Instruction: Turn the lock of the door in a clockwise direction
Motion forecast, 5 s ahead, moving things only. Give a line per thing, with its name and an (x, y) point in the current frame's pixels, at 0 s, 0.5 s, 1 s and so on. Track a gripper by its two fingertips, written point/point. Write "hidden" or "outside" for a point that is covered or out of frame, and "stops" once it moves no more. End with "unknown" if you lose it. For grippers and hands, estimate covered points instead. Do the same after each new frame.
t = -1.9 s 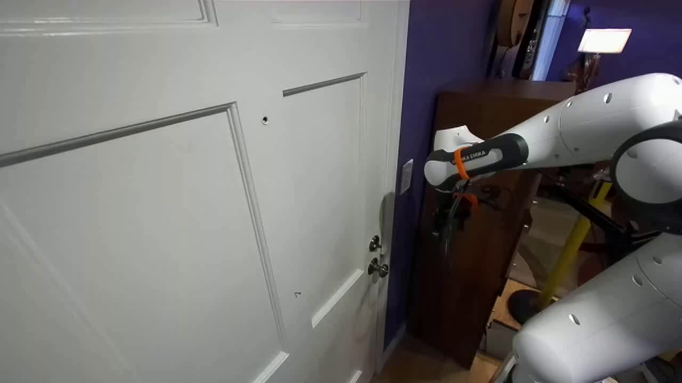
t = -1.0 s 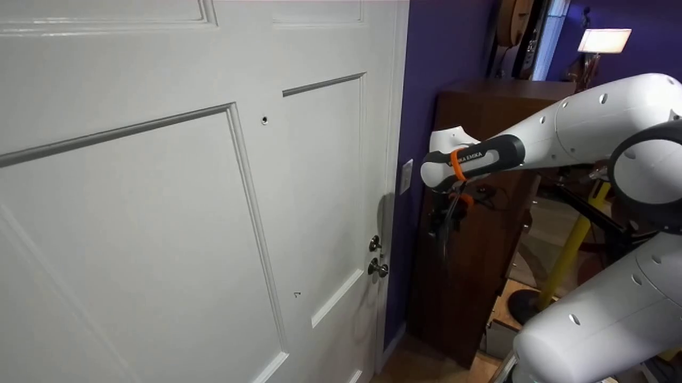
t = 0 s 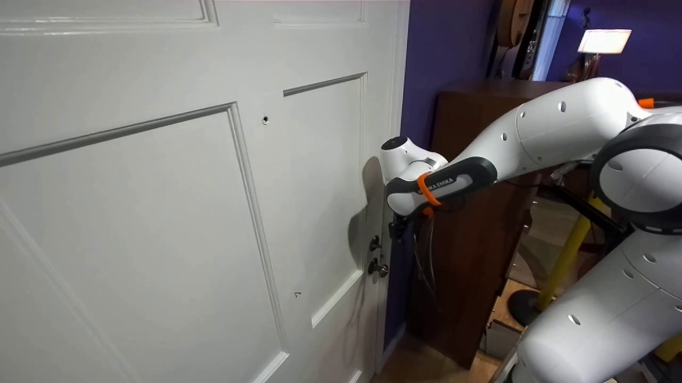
gripper: (418, 225)/(402, 242) (412, 228)/(398, 246) (400, 229)/(389, 249) (396, 231)/(387, 252) (392, 235)/(383, 256) (386, 236)/(377, 255) (384, 241)/(379, 253) (383, 236)/(375, 253) (380, 242)/(377, 248) stops

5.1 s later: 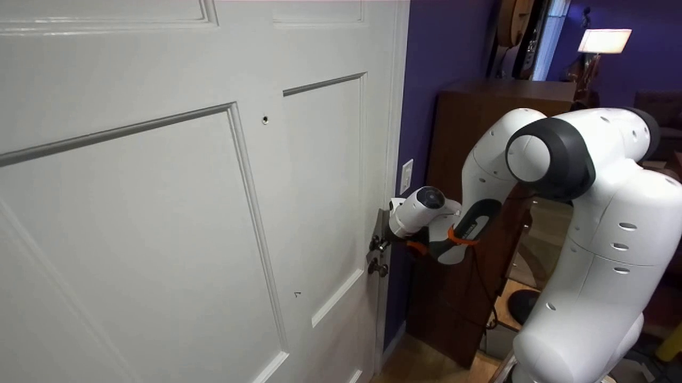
gripper: (379, 246)/(378, 247) (379, 246)/(377, 248) (379, 246)/(377, 248) (379, 247)/(377, 247) (380, 247)/(377, 247) (380, 247)/(377, 247) (380, 248)/(378, 246) (380, 247)/(378, 246) (380, 247)/(378, 245) (378, 245)/(372, 238) (393, 250)/(375, 239)

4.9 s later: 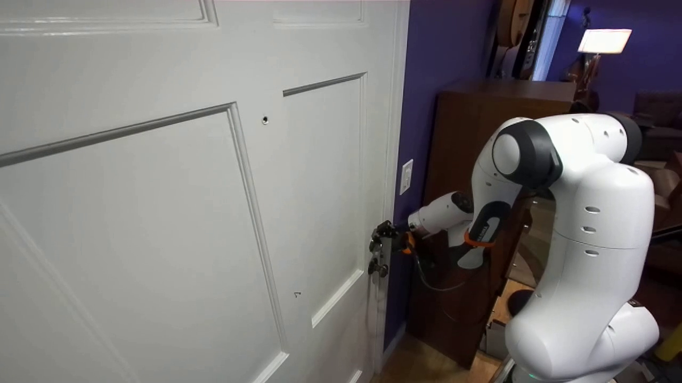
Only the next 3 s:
gripper: (391, 250)/(375, 239) (402, 250)/(381, 242) (410, 250)/(388, 248) (416, 251)/(394, 254) (415, 247)/(395, 254) (415, 244)/(395, 254) (415, 238)/(399, 253)

